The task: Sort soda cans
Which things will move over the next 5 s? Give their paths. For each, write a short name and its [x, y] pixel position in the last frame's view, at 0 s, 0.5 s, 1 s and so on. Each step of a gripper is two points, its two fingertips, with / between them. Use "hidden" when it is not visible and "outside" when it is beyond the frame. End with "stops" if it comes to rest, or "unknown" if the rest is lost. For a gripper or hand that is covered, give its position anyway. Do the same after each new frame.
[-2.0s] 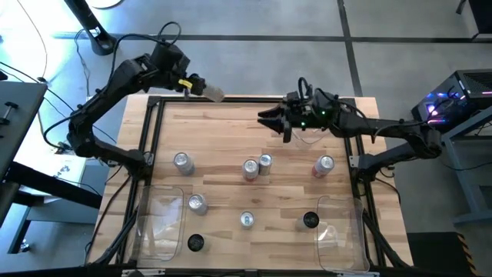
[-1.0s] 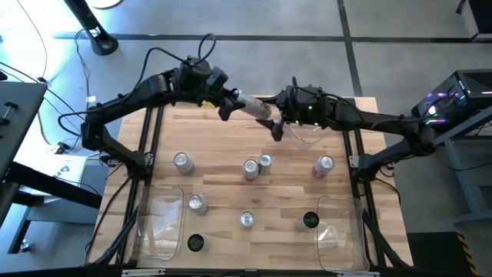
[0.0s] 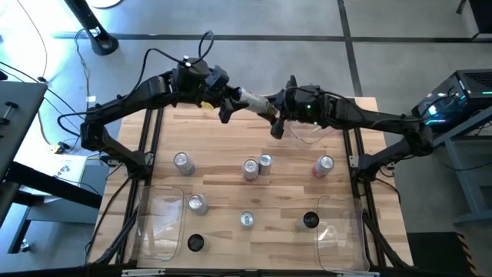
tall white soda can: [256, 103] [271, 89] [266, 88] [252, 101] [251, 100] [248, 97] [269, 99] [292, 101] [299, 108] [292, 118] [270, 128]
clear plastic bin: [314, 119] [314, 119] [314, 119] [314, 119] [314, 119] [314, 119] [314, 119] [314, 119] [314, 119] [308, 124] [291, 131]
robot's left gripper: [239, 90]/[244, 101] [227, 80]/[236, 94] [248, 86]/[253, 100] [251, 86]/[255, 103] [251, 87]/[253, 96] [247, 91]/[250, 101] [272, 86]/[276, 95] [298, 92]/[302, 100] [309, 104]/[314, 112] [295, 117]/[300, 125] [280, 119]/[283, 128]
robot's right gripper: [261, 110]/[266, 98] [277, 102]/[284, 90] [266, 101]/[271, 92] [252, 114]/[255, 105] [251, 117]/[256, 105] [270, 114]/[276, 99] [280, 99]/[290, 83] [298, 86]/[310, 68] stops

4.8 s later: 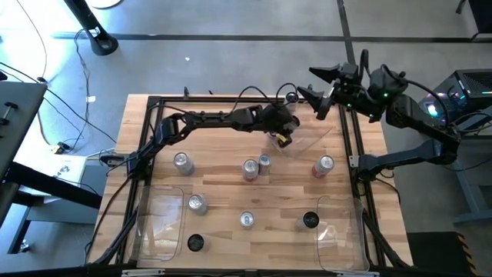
tall white soda can: [278, 129] [257, 126] [245, 124] [224, 124] [206, 123] [199, 122] [192, 121] [184, 112] [188, 108] [187, 114] [180, 121]
clear plastic bin: [300, 131] [278, 132] [267, 132] [246, 131] [228, 129] [222, 129] [216, 129] [203, 127] [198, 125] stops
robot's left gripper: [287, 121]/[291, 130] [268, 116]/[271, 126] [262, 112]/[266, 121] [230, 112]/[238, 118] [201, 107]/[209, 111] [189, 102]/[198, 107] [191, 112]/[199, 116] [177, 101]/[187, 106] [183, 91]/[193, 95] [186, 108]/[195, 113] [175, 109]/[185, 112]
robot's right gripper: [298, 87]/[309, 70] [297, 95]/[305, 77] [296, 97]/[305, 79] [296, 95]/[305, 77] [273, 103]/[282, 85] [254, 123]/[255, 122] [252, 138]/[252, 138] [253, 133]/[253, 133] [243, 122]/[243, 122] [233, 118]/[233, 118] [231, 120]/[231, 120]

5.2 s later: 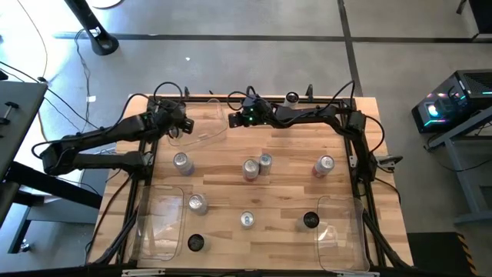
tall white soda can: [177, 123] [178, 116] [180, 108] [182, 103] [183, 101] [181, 108] stops
clear plastic bin: [197, 124] [194, 122] [191, 121] [188, 118] stops
robot's left gripper: [174, 111]/[184, 114] [173, 110]/[183, 114] [172, 93]/[182, 98] [177, 93]/[187, 97] [181, 94]/[191, 96] [174, 101]/[184, 103] [175, 101]/[187, 104] [174, 102]/[187, 105] [170, 99]/[183, 102] [164, 93]/[178, 96] [163, 84]/[177, 90]
robot's right gripper: [230, 120]/[230, 120] [228, 124]/[228, 124] [226, 129]/[226, 129] [226, 124]/[226, 124] [226, 124]/[226, 124] [226, 123]/[226, 123] [225, 126]/[225, 126] [225, 126]/[225, 126] [225, 126]/[225, 126] [225, 127]/[225, 127] [229, 117]/[229, 117]

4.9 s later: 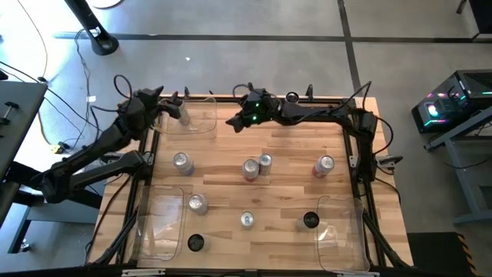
clear plastic bin: [158, 222] [158, 222] [158, 222] [158, 222] [158, 222] [163, 226] [154, 232] [162, 219] [201, 173] [246, 118] [265, 103]
robot's left gripper: [164, 87]/[177, 92] [179, 126]/[185, 133] [196, 156]/[199, 171] [163, 178]/[165, 194] [165, 182]/[166, 197] [167, 193]/[167, 194] [158, 196]/[158, 196] [147, 204]/[147, 204] [175, 153]/[175, 153] [214, 86]/[214, 86] [236, 92]/[236, 92]
robot's right gripper: [227, 121]/[227, 121] [239, 114]/[239, 114] [241, 116]/[241, 116] [241, 117]/[241, 117] [241, 118]/[241, 118] [241, 117]/[241, 117] [241, 117]/[241, 117] [241, 117]/[241, 117] [251, 100]/[251, 100] [283, 84]/[283, 84] [293, 85]/[293, 85]

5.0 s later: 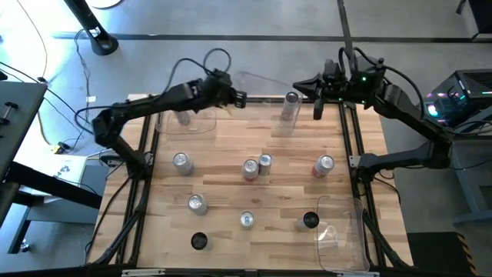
tall white soda can: [289, 106] [289, 106] [289, 106] [289, 106] [289, 106] [289, 106] [289, 106] [290, 105] [293, 104] [294, 94] [281, 101]
clear plastic bin: [265, 103] [263, 119] [261, 119] [259, 122] [259, 129] stops
robot's left gripper: [236, 92]/[236, 92] [235, 111]/[235, 111] [232, 117]/[232, 117] [233, 115]/[234, 115] [233, 112]/[238, 112] [229, 97]/[237, 95] [236, 75]/[241, 73] [237, 81]/[242, 79] [237, 80]/[241, 79] [221, 65]/[225, 67] [240, 104]/[245, 114]
robot's right gripper: [293, 85]/[293, 85] [295, 79]/[295, 79] [295, 78]/[295, 78] [295, 79]/[295, 79] [295, 80]/[295, 80] [297, 79]/[301, 75] [289, 91]/[303, 85] [284, 100]/[297, 94] [288, 100]/[298, 96] [295, 87]/[305, 82] [270, 101]/[277, 96]

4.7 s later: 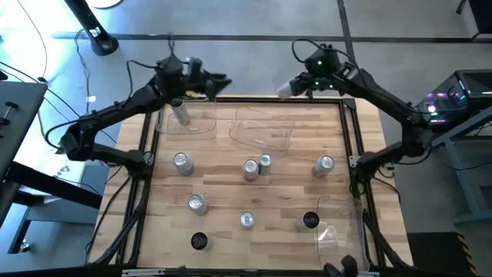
tall white soda can: [294, 87] [273, 111] [260, 125] [259, 127] [256, 115] [253, 95] [249, 74] [250, 71] [254, 75] [261, 93] [262, 112]
robot's left gripper: [227, 78]/[233, 83] [246, 108]/[249, 120] [256, 125]/[257, 136] [259, 128]/[260, 138] [255, 125]/[256, 133] [239, 66]/[239, 75] [251, 69]/[251, 77] [255, 73]/[253, 81] [259, 77]/[258, 85] [253, 86]/[251, 98] [250, 107]/[250, 122]
robot's right gripper: [290, 83]/[300, 80] [264, 115]/[269, 109] [260, 124]/[265, 116] [259, 127]/[263, 119] [262, 107]/[270, 93] [266, 100]/[275, 85] [248, 100]/[254, 85] [246, 99]/[253, 84] [246, 99]/[251, 89] [267, 108]/[272, 98] [269, 138]/[273, 127]

